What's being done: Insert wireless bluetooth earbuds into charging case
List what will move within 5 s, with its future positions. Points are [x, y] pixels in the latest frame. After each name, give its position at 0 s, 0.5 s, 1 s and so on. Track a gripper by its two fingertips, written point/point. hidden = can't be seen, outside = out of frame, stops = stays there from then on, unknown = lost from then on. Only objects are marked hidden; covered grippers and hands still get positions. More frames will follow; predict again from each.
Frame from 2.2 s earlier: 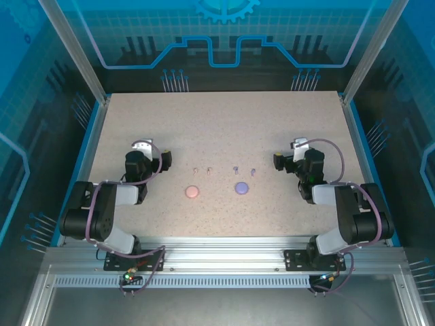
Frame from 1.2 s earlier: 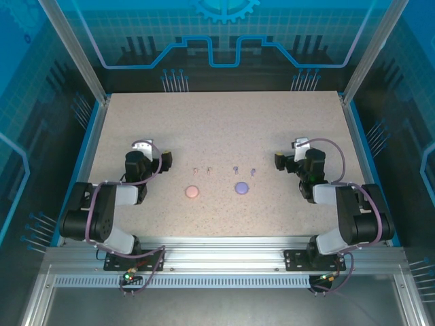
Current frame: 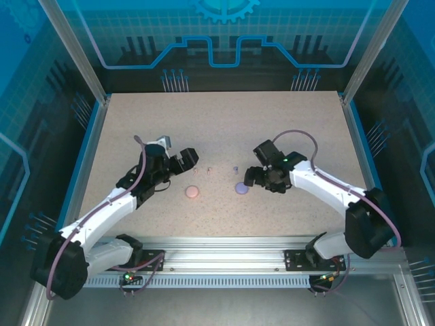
purple charging case: [241, 188] [241, 188] [241, 188] [241, 188] [241, 188] [242, 189] [243, 189] [242, 186] [237, 167] [231, 155] [227, 156]
robot's left gripper: [176, 161]/[195, 153] [182, 163]/[199, 153] [182, 162]/[200, 153] [182, 160]/[200, 151] [183, 158]/[201, 150] [183, 158]/[201, 150] [184, 158]/[202, 150] [187, 159]/[204, 150] [195, 165]/[210, 157] [211, 166]/[225, 162] [218, 162]/[227, 159]
robot's right gripper: [252, 180]/[273, 186] [239, 181]/[259, 187] [236, 181]/[253, 186] [236, 185]/[253, 190] [237, 185]/[252, 190] [238, 185]/[251, 189] [238, 185]/[251, 188] [240, 184]/[250, 187] [237, 160]/[246, 166] [229, 148]/[235, 156] [223, 150]/[230, 159]

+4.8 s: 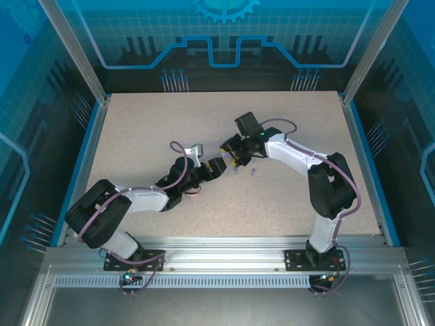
purple charging case: [228, 156] [226, 157] [225, 157] [226, 157] [228, 157] [230, 158] [233, 162] hidden [198, 166] stops
robot's left gripper: [216, 163]/[226, 160] [219, 161]/[226, 159] [220, 160]/[225, 158] [221, 159]/[225, 158] [223, 158]/[225, 157] [226, 159]/[228, 159] [228, 163]/[230, 163] [225, 161]/[225, 161] [187, 147]/[204, 140] [159, 141]/[175, 127] [151, 143]/[166, 126]
robot's right gripper: [225, 149]/[231, 158] [222, 150]/[228, 159] [222, 150]/[228, 159] [222, 150]/[228, 159] [220, 147]/[229, 161] [249, 135]/[260, 149] [249, 162]/[261, 167] [241, 163]/[252, 177] [232, 153]/[246, 164] [198, 154]/[216, 160] [194, 156]/[211, 159]

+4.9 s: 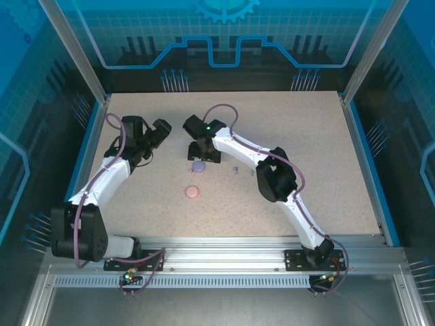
purple charging case: [198, 166] [205, 167] [212, 168] [219, 169] hidden [244, 201] [243, 201] hidden hidden [240, 198] [240, 198]
robot's left gripper: [152, 144]/[167, 127] [148, 143]/[162, 126] [150, 143]/[164, 126] [155, 144]/[169, 127] [184, 158]/[200, 145] [189, 164]/[204, 150] [190, 162]/[205, 148] [191, 158]/[207, 144] stops
robot's right gripper: [196, 155]/[213, 158] [196, 164]/[211, 164] [199, 164]/[209, 164] [213, 166]/[223, 165] [239, 200]/[248, 194] [237, 203]/[250, 194] [233, 195]/[252, 194] [233, 208]/[253, 211] [228, 200]/[247, 203] [235, 190]/[254, 195] [234, 189]/[252, 200]

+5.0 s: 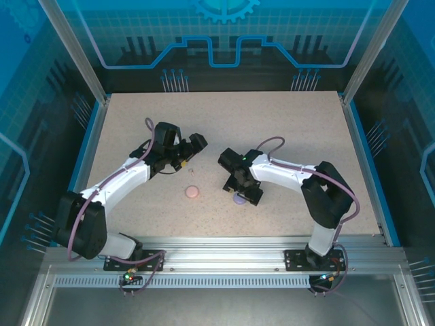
purple charging case: [240, 198] [240, 198] [239, 198] [243, 194] [243, 194] [243, 194] [243, 194] [242, 194] [241, 194] [241, 194] [240, 188]
robot's left gripper: [188, 157]/[205, 144] [187, 155]/[203, 142] [187, 155]/[203, 141] [188, 154]/[204, 140] [188, 154]/[204, 140] [189, 153]/[204, 139] [189, 154]/[204, 140] [189, 155]/[204, 141] [189, 155]/[204, 141] [189, 156]/[205, 142] [194, 171]/[208, 159]
robot's right gripper: [234, 189]/[252, 200] [234, 194]/[249, 205] [236, 196]/[246, 200] [235, 193]/[251, 192] [234, 187]/[253, 188] [235, 188]/[253, 195] [236, 188]/[252, 197] [238, 189]/[252, 197] [237, 190]/[250, 197] [237, 190]/[247, 195] [243, 178]/[252, 185]

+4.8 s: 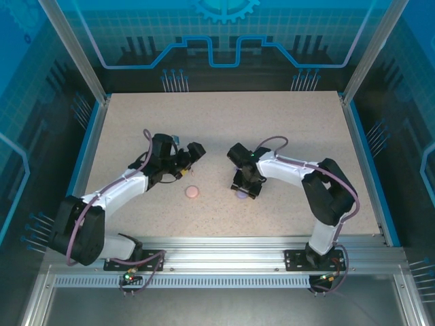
purple charging case: [242, 193] [237, 181] [232, 169] [228, 162] [227, 162] [227, 163] [228, 165] [230, 166] [231, 169] [232, 167] [233, 165]
robot's left gripper: [190, 165]/[204, 152] [206, 170]/[220, 162] [213, 170]/[226, 166] [219, 169]/[228, 166] [223, 164]/[229, 162] [225, 163]/[228, 162] [225, 163]/[228, 162] [228, 169]/[230, 169] stops
robot's right gripper: [240, 188]/[249, 193] [243, 167]/[250, 174] [232, 158]/[238, 167] [226, 156]/[232, 164] [224, 157]/[231, 165] [225, 156]/[231, 165] [227, 139]/[239, 155] [251, 153]/[265, 161] [241, 161]/[254, 164] [237, 165]/[249, 168] [247, 168]/[258, 172]

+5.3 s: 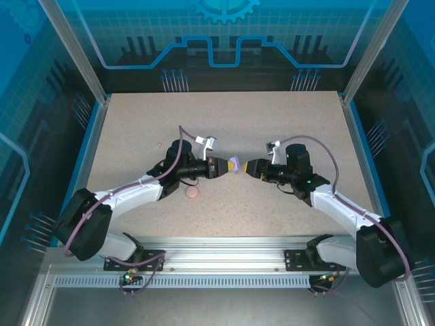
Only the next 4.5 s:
purple charging case: [233, 164] [233, 164] [233, 164] [233, 164] [233, 164] [235, 159] [236, 154] stops
robot's left gripper: [231, 164]/[233, 164] [231, 164]/[233, 164] [231, 163]/[233, 164] [232, 164]/[234, 164] [232, 164]/[234, 164] [227, 163]/[237, 164] [218, 136]/[229, 141] [226, 152]/[232, 154] [231, 159]/[236, 160] [232, 159]/[236, 160]
robot's right gripper: [245, 164]/[251, 167] [243, 163]/[248, 166] [240, 161]/[244, 164] [238, 163]/[242, 165] [238, 163]/[239, 163] [240, 160]/[240, 160] [244, 150]/[244, 150] [243, 154]/[243, 154] stops

